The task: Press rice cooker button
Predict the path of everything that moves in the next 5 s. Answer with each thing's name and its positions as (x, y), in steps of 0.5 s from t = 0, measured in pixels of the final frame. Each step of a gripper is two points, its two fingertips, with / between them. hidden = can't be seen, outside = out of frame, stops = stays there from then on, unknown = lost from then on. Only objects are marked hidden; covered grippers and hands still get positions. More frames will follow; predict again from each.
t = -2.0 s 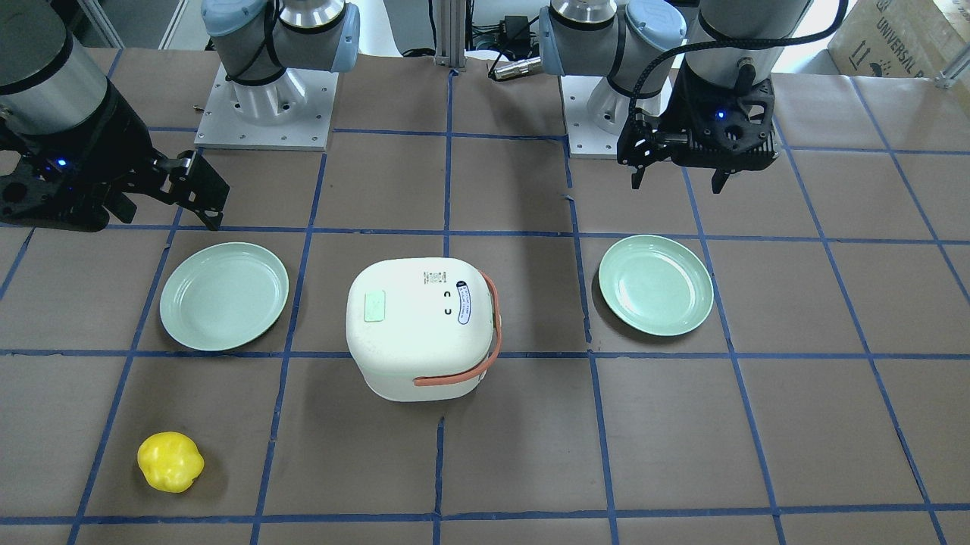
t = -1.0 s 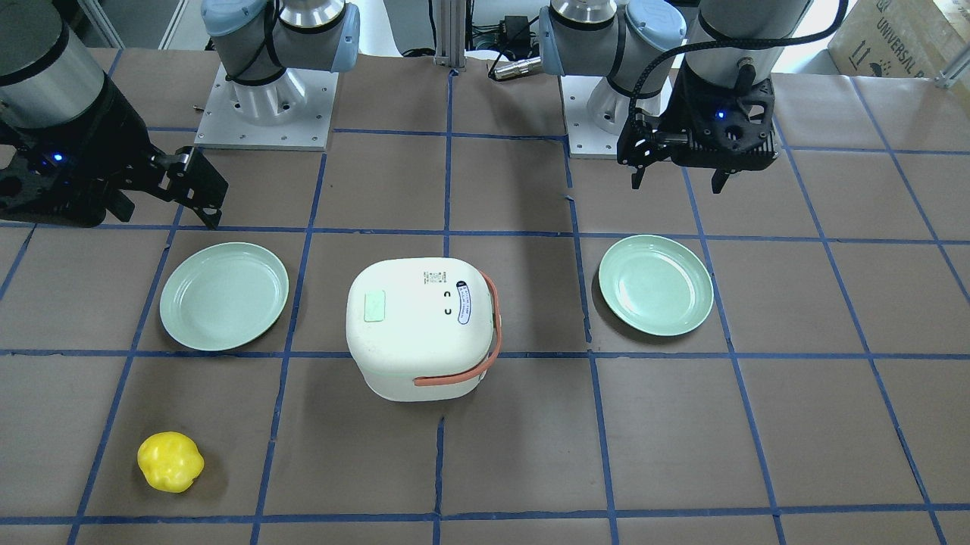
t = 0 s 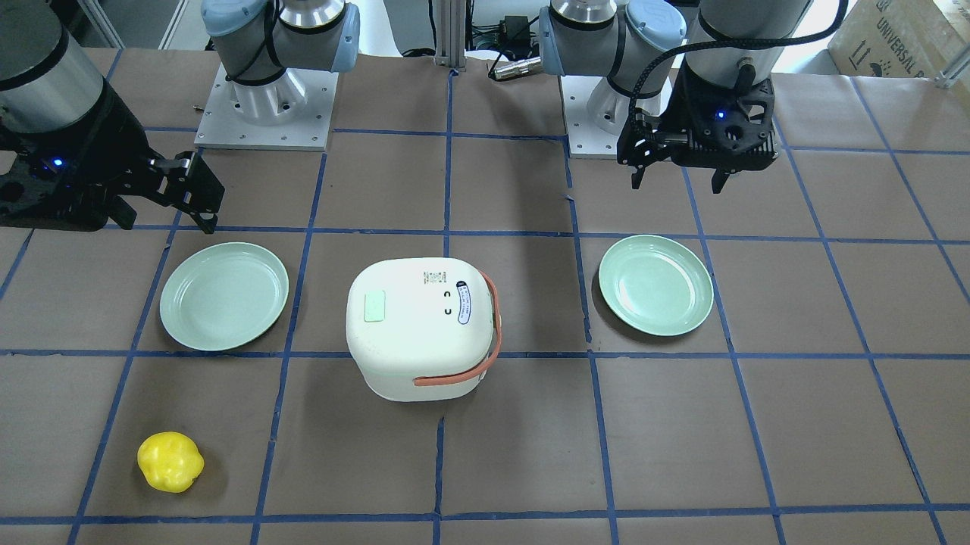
robot's right gripper: (211, 227)/(133, 222) (233, 249)/(211, 248) (292, 261)/(292, 261) (327, 269)/(326, 269) (355, 277)/(355, 277) (370, 290)/(369, 290) (367, 296)/(367, 296) (372, 300)/(371, 300) (373, 305)/(372, 305) stops

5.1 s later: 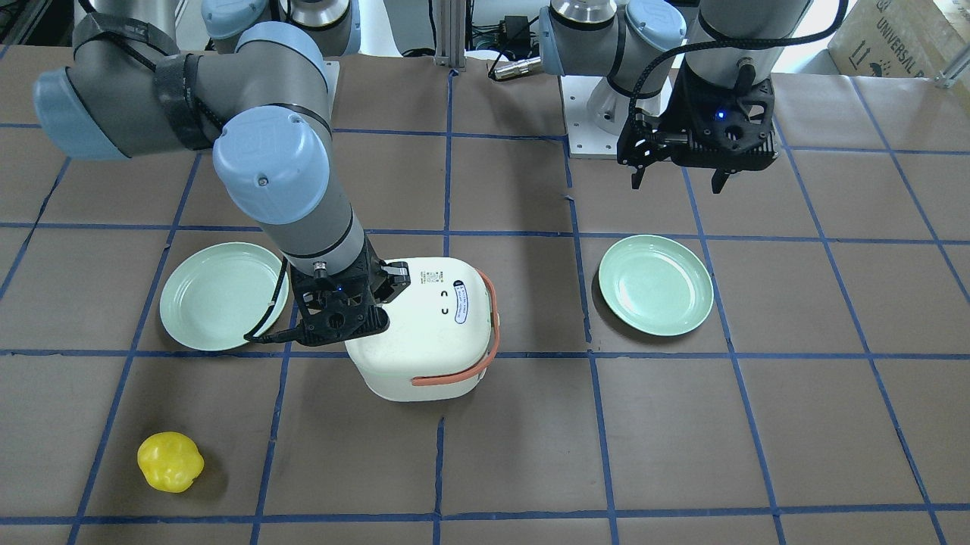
robot's right gripper: (373, 312)/(372, 312) (370, 306)/(370, 306) (386, 282)/(342, 291) (366, 262)/(286, 275) (254, 280)/(160, 294) (170, 293)/(70, 304) (192, 265)/(101, 277) (209, 264)/(122, 276) (206, 265)/(117, 277) (193, 278)/(100, 287) (189, 279)/(95, 288)

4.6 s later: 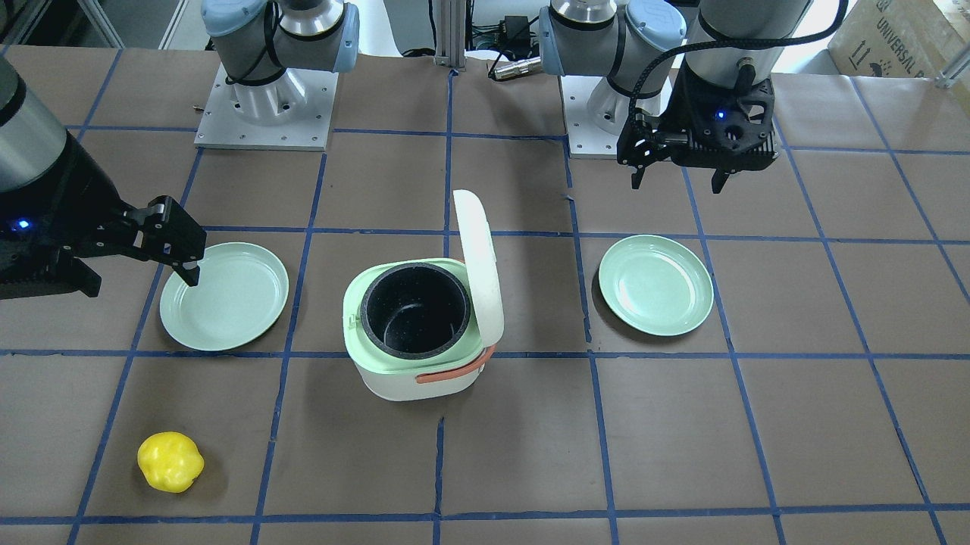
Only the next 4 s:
robot's right gripper: (192, 278)/(99, 287) (188, 279)/(95, 288) (189, 279)/(95, 288) (239, 257)/(145, 271) (284, 200)/(199, 216) (277, 181)/(193, 195) (271, 179)/(187, 192) (262, 180)/(178, 191) (262, 180)/(178, 191)

